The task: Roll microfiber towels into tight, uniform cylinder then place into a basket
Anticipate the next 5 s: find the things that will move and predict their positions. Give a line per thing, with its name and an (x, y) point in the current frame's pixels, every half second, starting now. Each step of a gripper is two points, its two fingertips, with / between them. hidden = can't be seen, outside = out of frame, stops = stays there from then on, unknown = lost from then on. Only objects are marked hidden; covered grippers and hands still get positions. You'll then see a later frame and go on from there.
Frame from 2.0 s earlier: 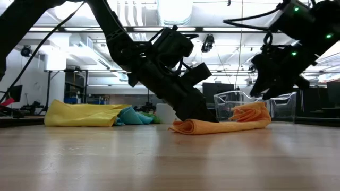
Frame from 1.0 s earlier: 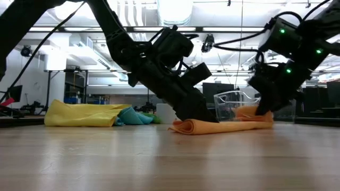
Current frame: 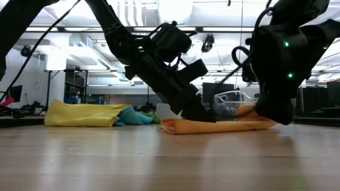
robot's left gripper: (214, 124)/(214, 124) (215, 123)/(215, 123) (214, 94)/(214, 94) (226, 90)/(226, 90) (235, 106)/(235, 106) (235, 126)/(235, 126) (235, 94)/(235, 94) (238, 112)/(238, 112) (236, 128)/(236, 128) (232, 133)/(232, 133) (233, 132)/(233, 132)
robot's right gripper: (262, 114)/(262, 114) (262, 112)/(262, 112) (259, 118)/(259, 117) (258, 122)/(258, 122) (257, 122)/(257, 121) (256, 122)/(256, 121) (255, 122)/(255, 121) (256, 122)/(256, 122) (255, 121)/(255, 121) (258, 88)/(259, 82) (264, 83)/(270, 87)

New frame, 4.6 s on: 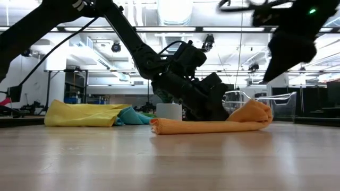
orange microfiber towel: (220, 121) (220, 121) (220, 121) (216, 125) stops
robot's left gripper: (232, 133)/(232, 133) (233, 132)/(233, 132) (233, 131)/(233, 131) (230, 130)/(230, 130) (229, 115)/(229, 115) (222, 105)/(222, 105) (242, 93)/(242, 93) (235, 113)/(235, 113) (232, 127)/(232, 127) stops
robot's right gripper: (266, 80)/(268, 76) (261, 87)/(266, 90) (250, 105)/(250, 105) (248, 125)/(248, 125) (247, 121)/(247, 121) (244, 119)/(244, 119) (244, 118)/(244, 118) (242, 118)/(243, 118) (246, 95)/(247, 95) (246, 106)/(256, 115) (240, 118)/(252, 127)

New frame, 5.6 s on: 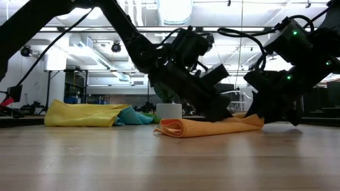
orange microfiber towel: (214, 125) (220, 124) (224, 123) (225, 123) (231, 122) (232, 121) (232, 121) (230, 121) (229, 121) (228, 121) (218, 121)
robot's left gripper: (235, 120)/(235, 120) (241, 116)/(241, 116) (243, 120)/(243, 120) (242, 123)/(242, 123) (247, 118)/(247, 118) (237, 112)/(237, 112) (242, 113)/(242, 113) (239, 114)/(239, 114) (244, 119)/(244, 119) (234, 112)/(234, 112) (207, 106)/(207, 106)
robot's right gripper: (246, 126)/(248, 128) (251, 122)/(251, 122) (245, 118)/(246, 118) (247, 113)/(247, 113) (253, 111)/(253, 110) (252, 111)/(253, 111) (252, 111)/(252, 111) (249, 109)/(249, 109) (249, 110)/(249, 109) (246, 112)/(246, 112) (233, 110)/(233, 110)

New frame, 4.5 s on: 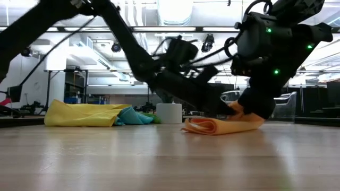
orange microfiber towel: (228, 121) (218, 121) (211, 121) (211, 121) (210, 121) (209, 121) (205, 122) (201, 123) (198, 123) stops
robot's left gripper: (234, 112)/(234, 112) (207, 106)/(207, 106) (224, 108)/(224, 108) (226, 125)/(226, 125) (222, 125)/(222, 125) (216, 118)/(216, 118) (208, 119)/(208, 119) (205, 104)/(205, 104) (216, 108)/(216, 108) (206, 128)/(206, 128) (206, 127)/(206, 127)
robot's right gripper: (246, 112)/(246, 112) (233, 110)/(233, 110) (230, 109)/(230, 109) (230, 112)/(230, 112) (227, 114)/(227, 114) (228, 116)/(228, 116) (221, 116)/(221, 116) (220, 118)/(220, 118) (220, 118)/(220, 118) (213, 108)/(215, 108) (231, 100)/(236, 100)

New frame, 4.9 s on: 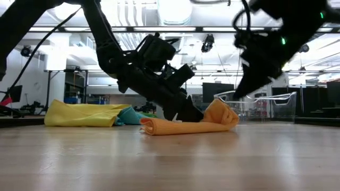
orange microfiber towel: (197, 122) (197, 122) (193, 122) (190, 121) (190, 120) (197, 120) (200, 120) (200, 121) (200, 123) (204, 123) (207, 123)
robot's left gripper: (206, 128)/(206, 128) (207, 126)/(207, 126) (205, 126)/(205, 126) (204, 125)/(204, 125) (205, 125)/(205, 125) (205, 125)/(205, 125) (206, 123)/(206, 123) (206, 123)/(206, 123) (207, 121)/(207, 121) (211, 109)/(211, 109) (203, 106)/(203, 106)
robot's right gripper: (234, 98)/(238, 97) (218, 112)/(218, 112) (211, 110)/(211, 110) (208, 102)/(208, 102) (197, 107)/(197, 107) (236, 121)/(236, 121) (224, 93)/(224, 93) (209, 103)/(209, 103) (218, 107)/(218, 107) (227, 118)/(227, 118) (229, 119)/(229, 119)

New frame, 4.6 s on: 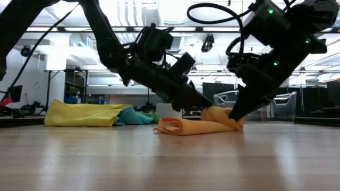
orange microfiber towel: (205, 123) (208, 122) (212, 122) (215, 121) (212, 121) (212, 121) (209, 121) stops
robot's left gripper: (212, 104)/(212, 104) (204, 111)/(204, 111) (205, 121)/(205, 121) (193, 108)/(193, 108) (203, 91)/(203, 91) (224, 105)/(224, 105) (222, 118)/(222, 118) (220, 123)/(220, 123) stops
robot's right gripper: (230, 121)/(230, 121) (229, 119)/(229, 119) (229, 119)/(229, 119) (229, 120)/(229, 120) (230, 120)/(230, 120) (230, 120)/(230, 120) (229, 120)/(229, 120) (238, 88)/(240, 89) (243, 101)/(252, 112) (226, 115)/(237, 125) (229, 103)/(238, 113)

